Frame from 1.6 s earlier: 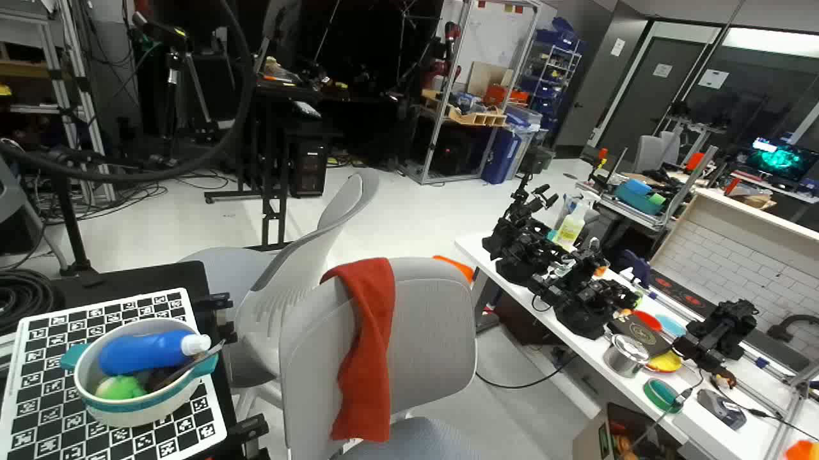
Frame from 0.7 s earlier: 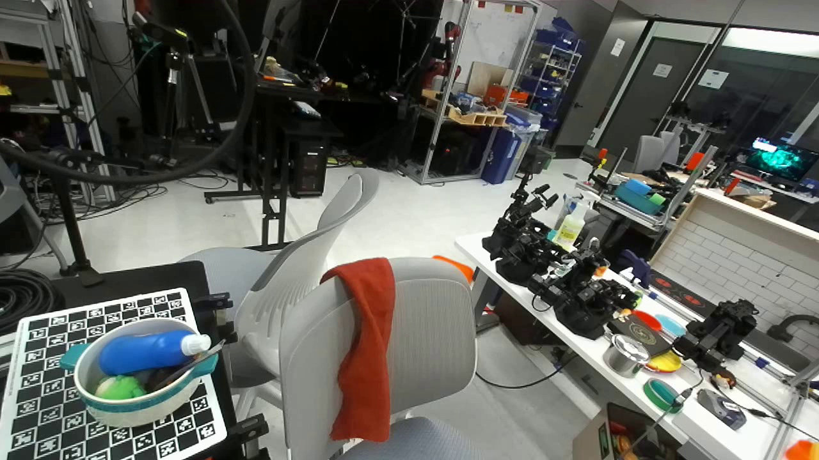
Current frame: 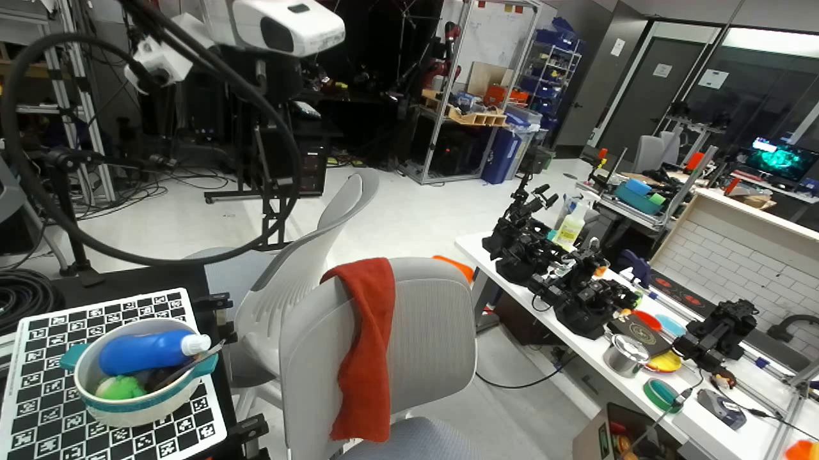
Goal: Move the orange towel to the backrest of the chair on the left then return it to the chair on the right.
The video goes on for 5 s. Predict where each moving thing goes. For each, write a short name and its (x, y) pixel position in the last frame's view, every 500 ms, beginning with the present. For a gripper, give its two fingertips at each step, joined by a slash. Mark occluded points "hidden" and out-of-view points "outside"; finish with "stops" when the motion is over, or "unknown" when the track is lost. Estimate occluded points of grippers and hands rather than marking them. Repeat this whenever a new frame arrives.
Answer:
orange towel: (363, 342) (363, 342) (363, 342) (363, 342) (363, 342) (365, 342) (375, 335) (402, 287) (430, 215) (421, 164) (387, 148)
gripper: (289, 195)/(285, 159) (314, 232)/(320, 194) (329, 268)/(344, 232) (343, 288)/(359, 253) (353, 310)/(369, 274) (362, 304)/(370, 283) (373, 293)/(374, 291) (404, 250)/(405, 249) (435, 144)/(435, 142) (428, 95)/(428, 94) (385, 92)/(385, 91)

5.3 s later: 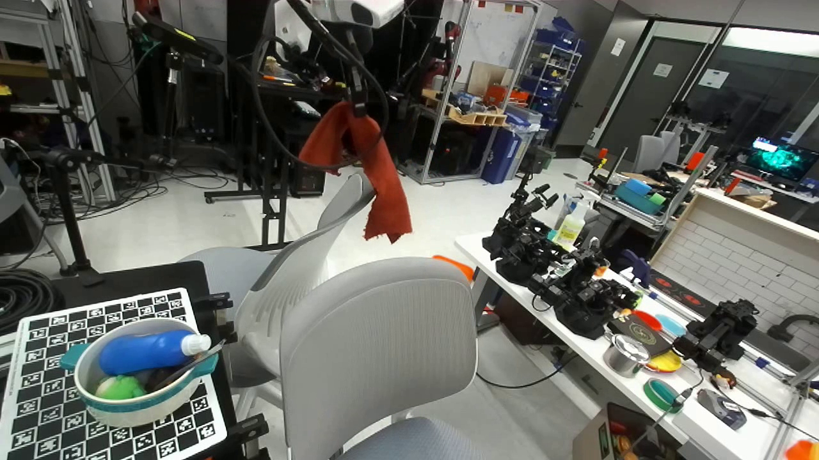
orange towel: (362, 162) (349, 187) (349, 201) (350, 214) stops
gripper: (361, 115)/(360, 114) (348, 145)/(347, 144) (350, 155)/(348, 148) (359, 150)/(352, 129) (344, 139)/(337, 112) (330, 137)/(326, 109) (352, 158)/(350, 129) (370, 172)/(369, 144) (349, 195)/(351, 172) (351, 203)/(352, 189) (355, 194)/(355, 192)

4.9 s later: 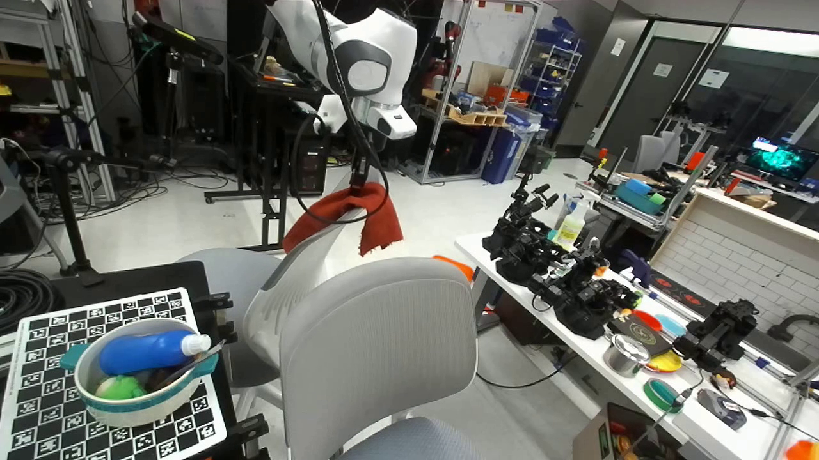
orange towel: (351, 217) (352, 206) (381, 170) (448, 166) (469, 177) (450, 182) (448, 176) (420, 202) (389, 223) (365, 249) (380, 272)
gripper: (354, 195)/(354, 192) (362, 182)/(362, 181) (393, 133)/(393, 132) (465, 117)/(465, 115) (482, 127)/(482, 125) (466, 136)/(467, 135) (464, 129)/(464, 128) (429, 166)/(429, 165) (396, 183)/(396, 182) (357, 214)/(358, 213) (396, 244)/(397, 242)

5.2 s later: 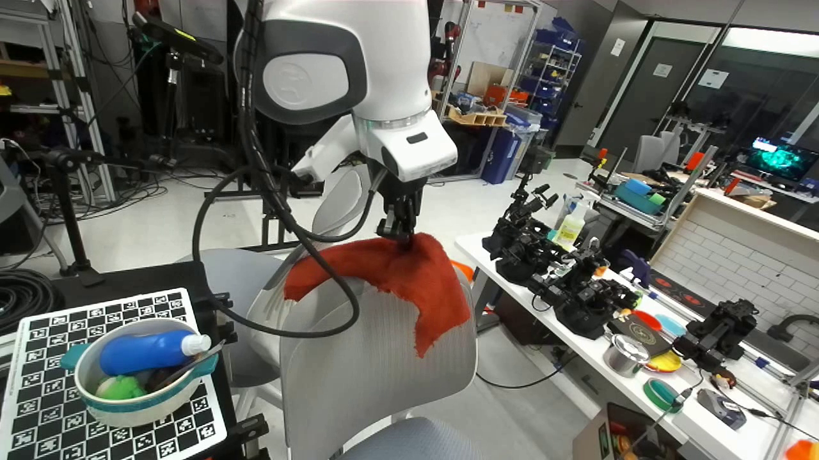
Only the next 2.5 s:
orange towel: (394, 280) (389, 264) (400, 248) (411, 243) (414, 251) (408, 285)
gripper: (406, 248)/(407, 246) (410, 237)/(411, 235) (409, 214)/(410, 213) (416, 210)/(416, 209) (417, 216)/(417, 215) (408, 234)/(411, 223)

